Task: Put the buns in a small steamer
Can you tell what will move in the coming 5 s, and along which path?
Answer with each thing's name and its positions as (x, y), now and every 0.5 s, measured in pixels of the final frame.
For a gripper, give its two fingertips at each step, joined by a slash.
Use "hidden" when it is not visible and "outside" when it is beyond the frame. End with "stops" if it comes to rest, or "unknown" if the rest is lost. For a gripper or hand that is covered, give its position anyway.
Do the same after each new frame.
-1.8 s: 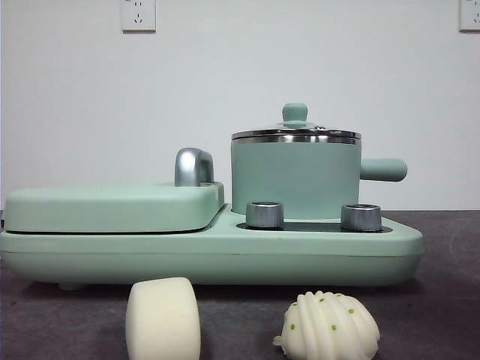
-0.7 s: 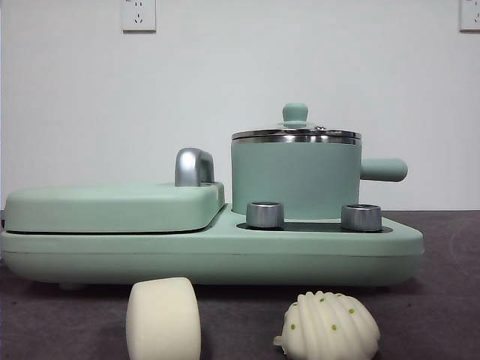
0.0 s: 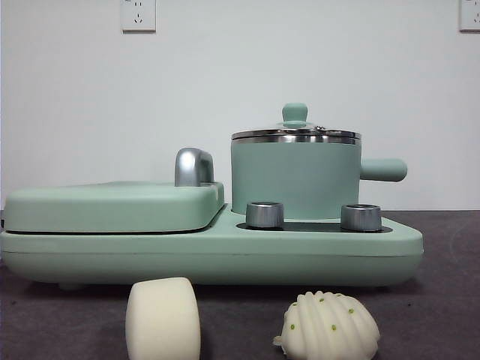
glass pot lid with green knob: (296, 128) (296, 128) (296, 128) (296, 128) (296, 128) (296, 128) (296, 128) (296, 128) (292, 111) (239, 93) (173, 93)
left gripper: outside outside (112, 12)/(138, 1) (162, 58)/(201, 26) (209, 97)/(258, 53) (250, 111)/(301, 85) (281, 116)/(316, 104) (284, 119)/(310, 114) (281, 99)/(304, 95) (230, 79)/(251, 77) (166, 81)/(185, 79)
right gripper: outside outside outside outside outside outside outside outside outside (345, 0)/(381, 23) (215, 116)/(297, 136)

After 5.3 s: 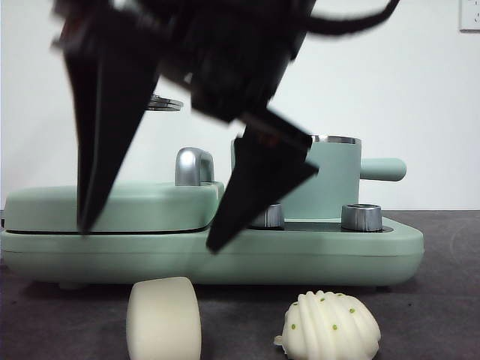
smooth white bun: (163, 322) (168, 319) (204, 199) (255, 70) hidden hidden hidden hidden hidden hidden hidden
ridged bun with green specks: (329, 328) (329, 328) (329, 328) (329, 328) (329, 328) (329, 328) (329, 328) (329, 328) (329, 328) (328, 328) (311, 227)
right gripper: (84, 232)/(212, 250) (136, 319)/(203, 308) (187, 185)/(230, 177) (253, 95)/(278, 95) (268, 157)/(288, 156) (252, 135)/(300, 143) outside outside (307, 236)/(388, 238) (298, 328)/(366, 307) (298, 221)/(335, 210)

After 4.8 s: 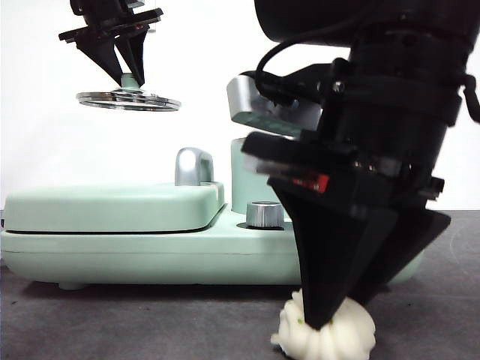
glass pot lid with green knob: (129, 97) (129, 97) (129, 97) (132, 97) (141, 95) (195, 90) (258, 80) (291, 78) (299, 110) (298, 129) (296, 130)
ridged bun with green specks: (325, 328) (299, 149) hidden hidden hidden hidden hidden hidden hidden hidden hidden
left gripper: (123, 86)/(143, 85) (123, 86)/(143, 85) (123, 86)/(143, 85) (125, 86)/(145, 84) (133, 84)/(153, 82) (185, 77)/(206, 74) (245, 64)/(269, 61) (275, 60)/(302, 56) (286, 96)/(310, 91) (287, 119)/(310, 115) (282, 111)/(308, 105)
right gripper: (316, 327)/(355, 308) (292, 140)/(322, 137) (310, 145)/(331, 145) (305, 157)/(337, 156) (314, 84)/(351, 90) outside outside outside outside outside outside

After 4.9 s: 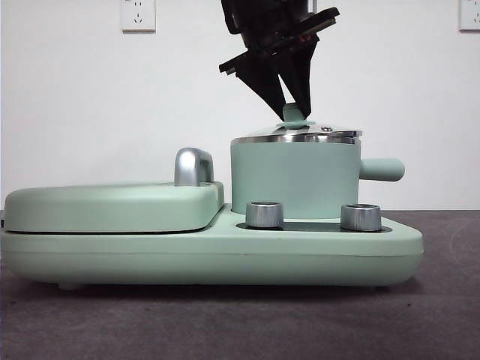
left gripper: (285, 120)/(307, 116) (262, 50)/(311, 26) outside outside outside outside outside outside outside outside outside

